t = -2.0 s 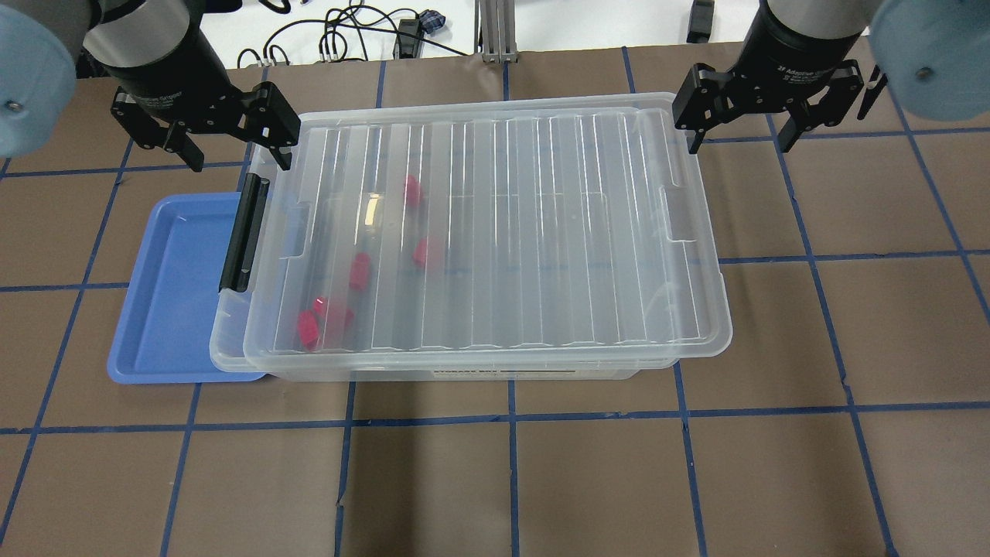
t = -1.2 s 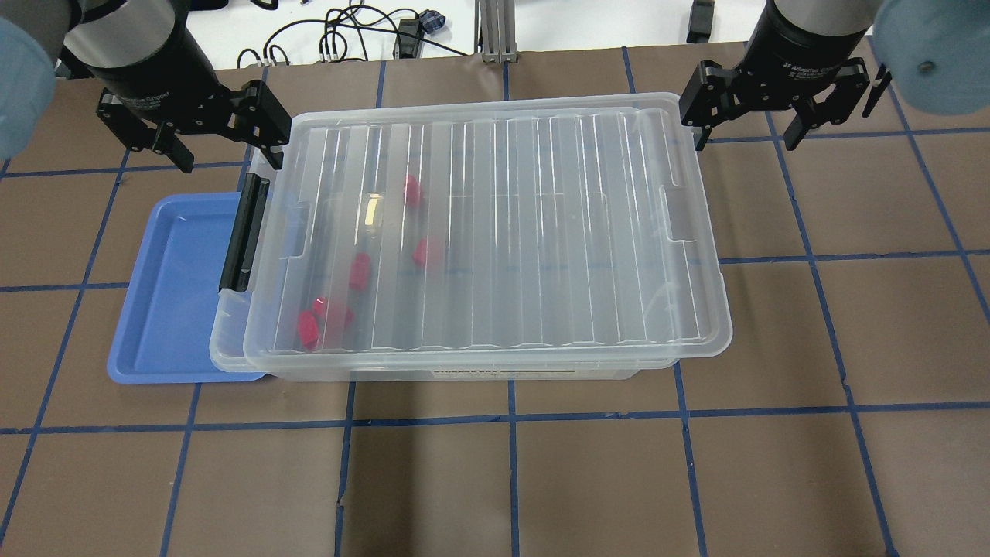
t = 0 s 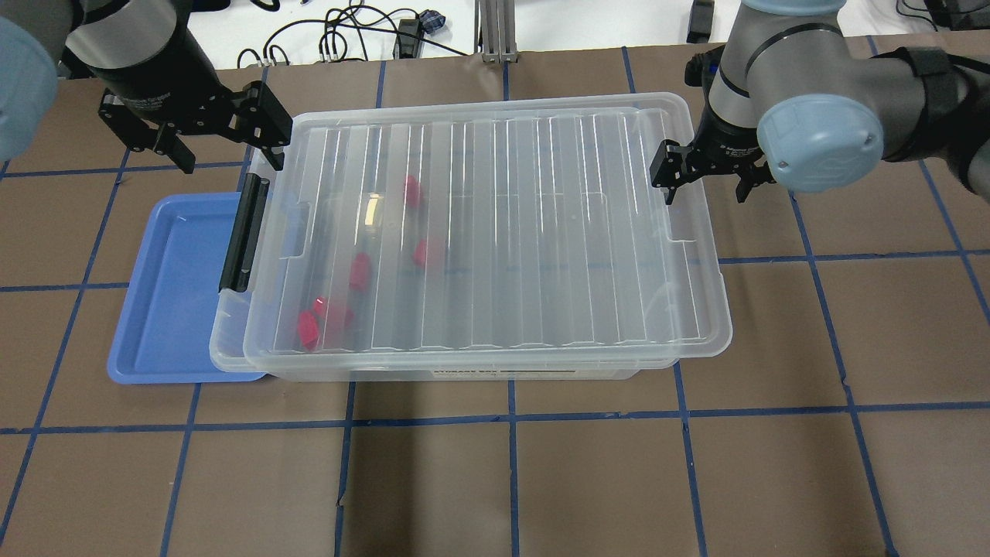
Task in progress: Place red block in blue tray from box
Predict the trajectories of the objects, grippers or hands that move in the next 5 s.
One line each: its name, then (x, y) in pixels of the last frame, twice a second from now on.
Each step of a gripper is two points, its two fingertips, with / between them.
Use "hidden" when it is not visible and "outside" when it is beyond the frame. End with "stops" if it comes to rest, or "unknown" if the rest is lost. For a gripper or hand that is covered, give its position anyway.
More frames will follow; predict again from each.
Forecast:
clear plastic box lid: (487, 227) (490, 227) (515, 228) (544, 228) (574, 229) (607, 228) (619, 227) stops
robot's left gripper: (196, 166)/(277, 162) (199, 165)/(280, 162) (195, 161)/(277, 159) (224, 193)/(299, 188) (249, 204)/(319, 198) (262, 218)/(326, 214) (283, 235)/(342, 235) (298, 247)/(353, 245) (312, 263)/(365, 258) (333, 281)/(369, 275) (345, 266)/(364, 263)
robot's right gripper: (674, 195)/(740, 194) (694, 195)/(761, 190) (738, 199)/(808, 182) (769, 198)/(841, 175) (802, 198)/(878, 176) (817, 199)/(894, 177) (834, 198)/(914, 179) (794, 157)/(872, 143) (724, 126)/(803, 119) (709, 150)/(792, 147) (707, 158)/(790, 155)

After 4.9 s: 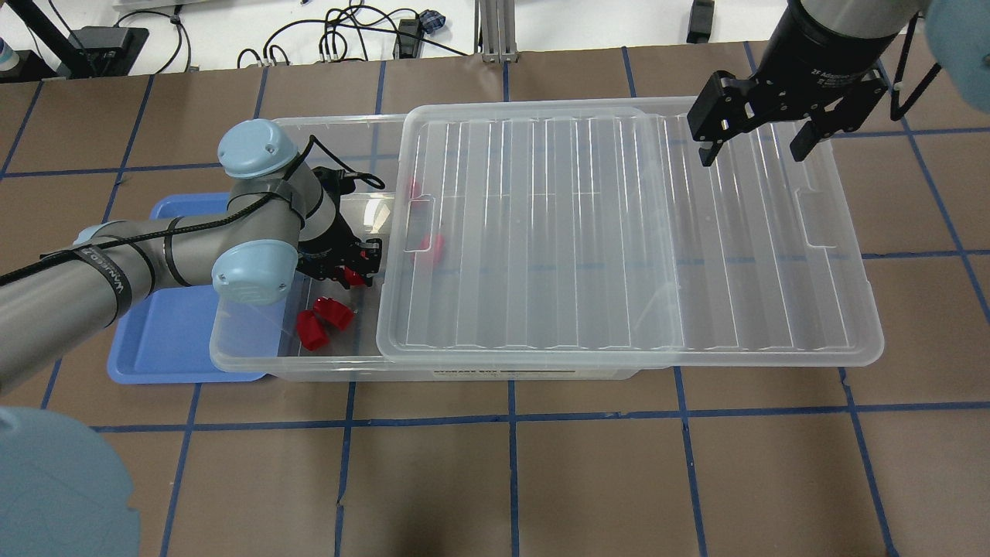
red block: (353, 271) (327, 211) (279, 170) (216, 187) (187, 245) (201, 278) stops
robot's left gripper: (346, 272)/(365, 269) (327, 221)/(347, 217) (278, 182)/(301, 178) (186, 209)/(207, 208) (168, 262)/(187, 262) (175, 274)/(196, 273) (118, 222)/(175, 215) (178, 162)/(252, 150) (222, 179)/(300, 168) (202, 171)/(285, 160) (186, 164)/(272, 158)
robot's right gripper: (707, 158)/(790, 154) (708, 159)/(792, 155) (708, 159)/(792, 155) (711, 159)/(795, 155) (711, 160)/(795, 155) (719, 155)/(803, 151) (816, 146)/(902, 149) (909, 167)/outside (884, 207)/(959, 203) (866, 221)/(937, 218) (844, 226)/(913, 222)

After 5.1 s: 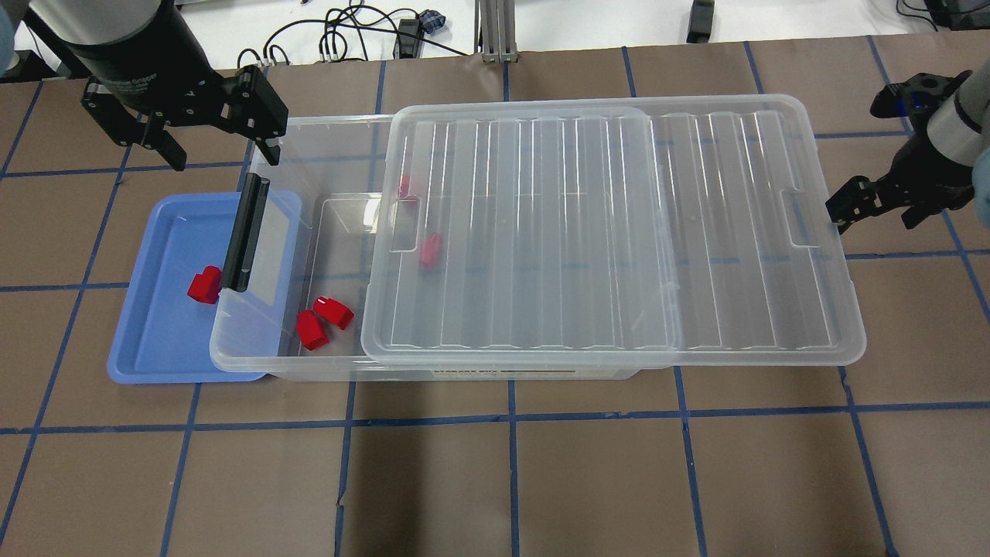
clear plastic box lid: (605, 227) (561, 227) (508, 230) (467, 232) (460, 232) stops
robot's right gripper: (838, 226)/(906, 221) (795, 223)/(860, 214) (739, 222)/(802, 212) (699, 222)/(763, 212) (700, 212)/(764, 202) (726, 163)/(797, 154) (699, 139)/(779, 129) (687, 143)/(768, 134) stops

